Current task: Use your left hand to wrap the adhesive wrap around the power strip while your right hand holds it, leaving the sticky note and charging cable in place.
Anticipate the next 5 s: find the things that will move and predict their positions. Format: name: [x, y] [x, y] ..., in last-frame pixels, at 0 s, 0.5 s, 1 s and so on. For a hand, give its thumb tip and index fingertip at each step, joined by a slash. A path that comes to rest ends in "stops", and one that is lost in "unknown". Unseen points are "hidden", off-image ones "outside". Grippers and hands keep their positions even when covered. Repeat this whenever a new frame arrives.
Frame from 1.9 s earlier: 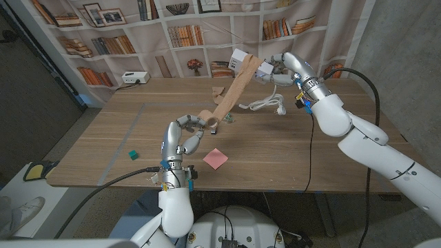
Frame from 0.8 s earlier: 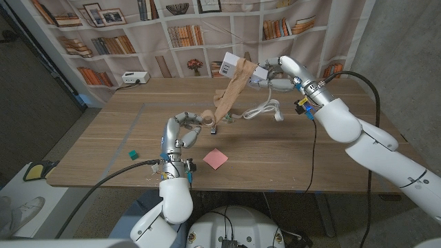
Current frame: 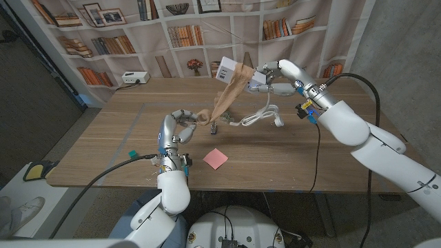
white power strip: [240, 74] [236, 79] [231, 85] [227, 92] [225, 97] [224, 103] [221, 110] [220, 116] [219, 119] [218, 121] [218, 123]
tan adhesive wrap roll: [203, 117] [201, 117] [203, 115] [203, 113] [203, 111] [205, 108] [205, 100] [204, 94] [204, 91] [205, 88] [206, 86]
left robot hand: [195, 124]/[198, 118] [194, 123]/[197, 117] [195, 120]/[198, 113] [195, 118]/[199, 111] [195, 113]/[201, 107] [196, 110]/[201, 103] [196, 104]/[202, 97] [197, 99]/[201, 92] [198, 95]/[201, 89] [198, 92]/[202, 86] [198, 89]/[202, 83]
right robot hand: [249, 88]/[256, 70] [245, 93]/[250, 74] [240, 99]/[245, 79] [238, 103]/[241, 83] [236, 108]/[239, 87] [235, 113]/[237, 92] [233, 119]/[234, 98] [231, 124]/[231, 103] [230, 126]/[229, 106] [230, 128]/[228, 108] [229, 129]/[227, 110]

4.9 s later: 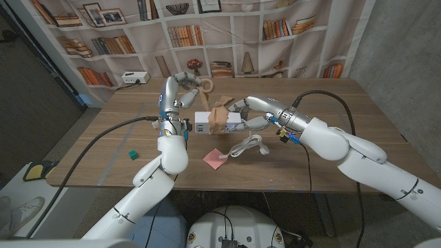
white power strip: [218, 123] [217, 123] [216, 122] [215, 120] [214, 118] [213, 117] [211, 117] [210, 116] [212, 114] [216, 112] [218, 110]
tan adhesive wrap roll: [206, 86] [208, 84] [211, 82] [214, 81] [215, 81] [216, 82] [218, 84] [220, 85] [223, 90] [225, 92] [228, 96]
left robot hand: [198, 90]/[202, 83] [199, 88]/[203, 81] [201, 87]/[205, 80] [203, 86]/[208, 79] [205, 86]/[209, 79] [204, 88]/[209, 81] [205, 89]/[209, 82] [206, 90]/[211, 84] [208, 94]/[212, 88] [210, 98]/[214, 92] [213, 102]/[217, 96]
right robot hand: [229, 129]/[227, 110] [228, 129]/[227, 110] [227, 128]/[226, 110] [226, 126]/[225, 108] [225, 124]/[225, 107] [222, 122]/[224, 106] [221, 123]/[223, 106] [220, 123]/[223, 105] [221, 119]/[224, 103] [225, 118]/[228, 101] [227, 116]/[231, 99]

